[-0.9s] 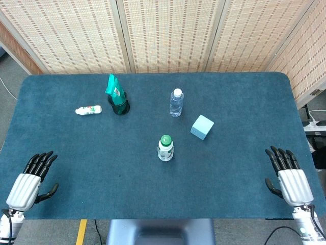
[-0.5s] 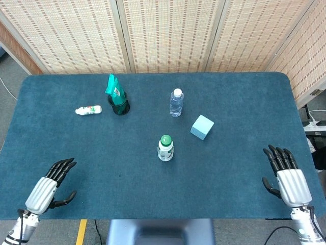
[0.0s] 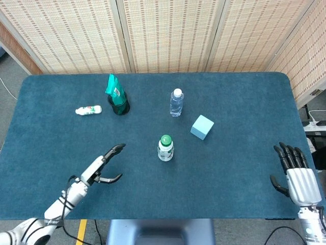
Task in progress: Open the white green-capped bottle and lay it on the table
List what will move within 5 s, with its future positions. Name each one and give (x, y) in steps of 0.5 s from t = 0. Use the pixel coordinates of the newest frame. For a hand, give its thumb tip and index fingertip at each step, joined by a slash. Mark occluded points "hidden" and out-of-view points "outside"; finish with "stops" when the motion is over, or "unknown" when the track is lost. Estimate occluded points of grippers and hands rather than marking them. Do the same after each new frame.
white bottle with green label: (166, 150) (166, 150) (166, 150) (168, 150) (168, 151) (155, 161) (149, 163) stops
green bottle cap: (166, 140) (166, 140) (167, 140) (173, 143) (176, 146) (159, 155) (152, 156) (155, 158) (158, 158) (159, 158) (159, 161)
left robot hand: (122, 174)/(125, 144) (148, 164)/(149, 135) (164, 161)/(166, 131) (172, 161)/(172, 131) (173, 160)/(172, 134) (159, 169)/(159, 147) (154, 170)/(153, 150) (154, 172)/(153, 152) stops
right robot hand: (271, 176)/(274, 146) (275, 174)/(278, 145) (277, 173)/(281, 143) (278, 174)/(282, 144) (276, 176)/(279, 146) (245, 178)/(240, 149) (203, 178)/(189, 150) (188, 177)/(171, 151) (182, 175)/(165, 152) (177, 175)/(161, 150) (172, 177)/(157, 153)

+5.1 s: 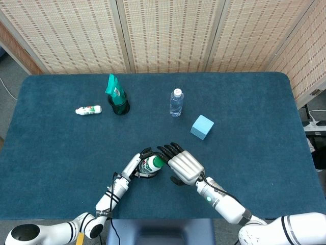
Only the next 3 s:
white bottle with green label: (150, 165) (149, 161) (149, 160) (140, 158) (131, 158) (130, 162) (130, 164)
left robot hand: (155, 174)/(154, 153) (154, 171)/(152, 151) (153, 170)/(150, 150) (146, 164)/(149, 148) (131, 167)/(140, 140) (126, 172)/(137, 145) (119, 170)/(129, 145)
right robot hand: (171, 178)/(156, 153) (167, 184)/(148, 161) (181, 170)/(166, 143) (202, 171)/(189, 144) (223, 178)/(212, 151) (235, 184)/(223, 156) (247, 186)/(238, 157)

